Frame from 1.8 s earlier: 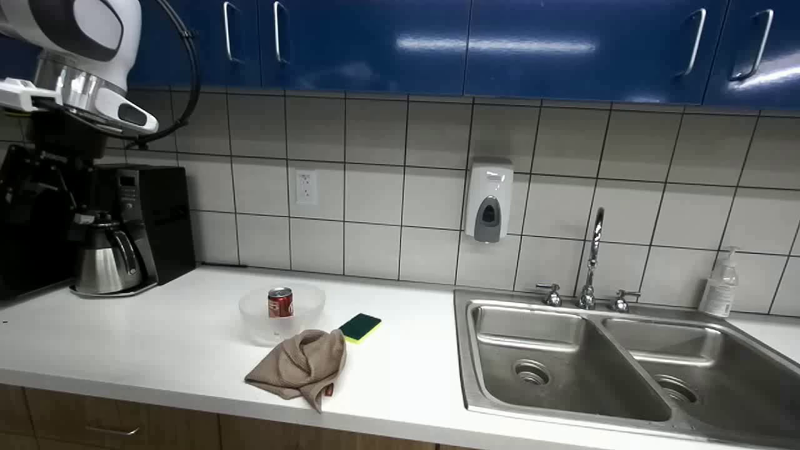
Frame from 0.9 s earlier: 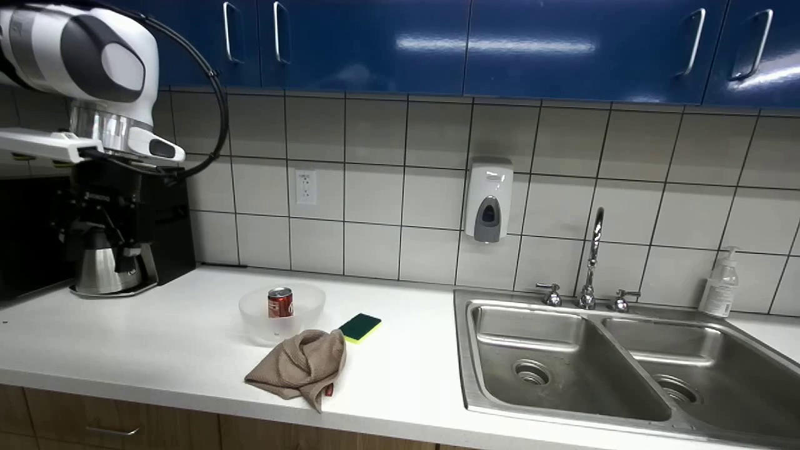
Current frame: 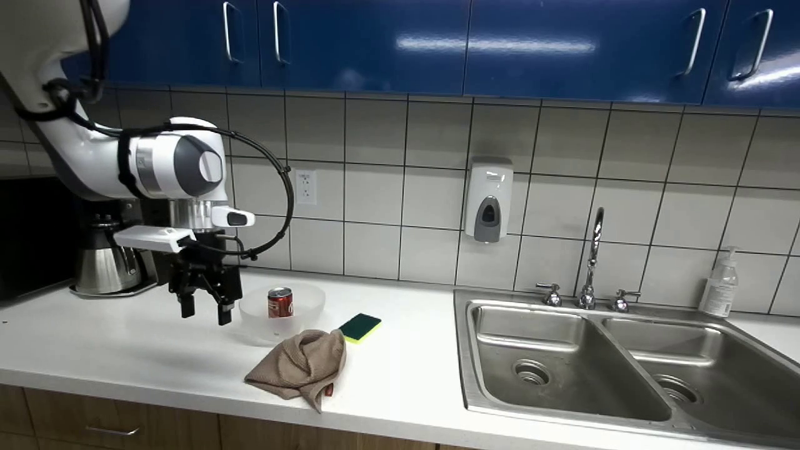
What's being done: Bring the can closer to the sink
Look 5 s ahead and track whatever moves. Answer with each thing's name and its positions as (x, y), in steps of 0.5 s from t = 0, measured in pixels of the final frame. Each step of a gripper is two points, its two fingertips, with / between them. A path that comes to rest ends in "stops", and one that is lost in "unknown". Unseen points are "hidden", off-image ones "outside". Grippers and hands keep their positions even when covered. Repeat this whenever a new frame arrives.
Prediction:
gripper: (226, 322)/(190, 316) (259, 308)/(230, 301) (283, 298)/(256, 292) (294, 300)/(268, 294) (298, 297)/(273, 291) (295, 294)/(270, 288) (288, 303)/(264, 296) (288, 312)/(263, 305) stops

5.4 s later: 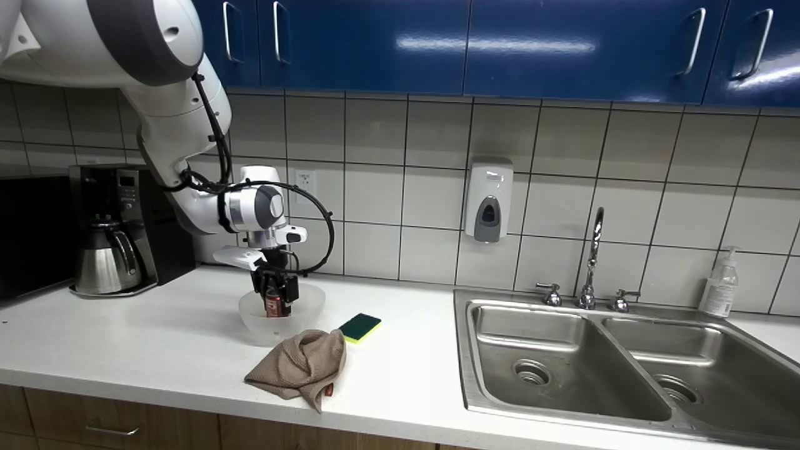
red soda can: (279, 310) (278, 308) (276, 297) (275, 279) (279, 264) (294, 259) (323, 268) (359, 282) (384, 304) (398, 331) (398, 336)
gripper: (287, 314)/(270, 310) (286, 313)/(270, 308) (286, 300)/(272, 293) (281, 283)/(267, 277) (284, 265)/(273, 260) (299, 259)/(290, 256) (327, 270)/(319, 268) (363, 286)/(356, 282) (395, 308)/(388, 303) (403, 340)/(396, 330) (398, 342)/(393, 330)

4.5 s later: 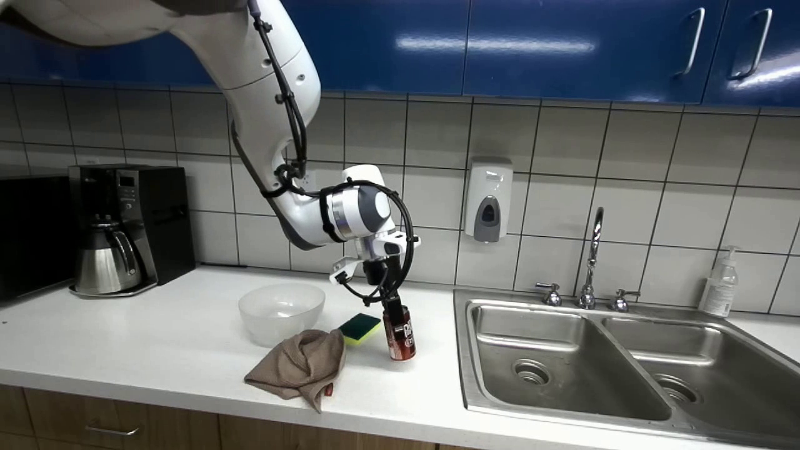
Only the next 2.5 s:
gripper: (402, 341)/(396, 331) (398, 343)/(393, 330) (401, 350)/(397, 337) (400, 353)/(397, 339) (389, 337)/(385, 320) (347, 311)/(341, 296)

